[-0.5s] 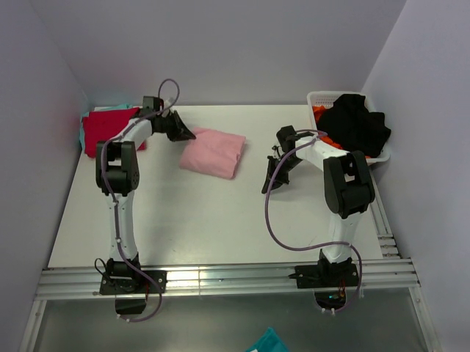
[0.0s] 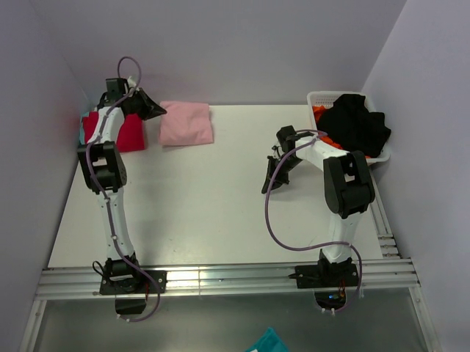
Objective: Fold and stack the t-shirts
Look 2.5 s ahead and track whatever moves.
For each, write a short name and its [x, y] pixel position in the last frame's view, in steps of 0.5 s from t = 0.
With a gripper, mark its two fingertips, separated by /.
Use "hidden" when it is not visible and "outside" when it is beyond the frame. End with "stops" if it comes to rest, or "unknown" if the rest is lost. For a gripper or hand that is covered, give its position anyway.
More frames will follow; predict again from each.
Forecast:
folded pink t-shirt: [186, 123] [152, 114] [141, 112] [125, 118] [121, 119] [121, 119]
robot's left gripper: [166, 112]/[166, 112] [135, 102]/[135, 102] [107, 92]/[107, 92] [91, 116]/[99, 98] [80, 136]/[93, 116] [117, 149]/[134, 132]
robot's right gripper: [263, 192]/[263, 192] [263, 195]/[263, 195] [261, 198]/[261, 198] [259, 198]/[259, 198] [254, 181]/[255, 182] [252, 128]/[255, 128]

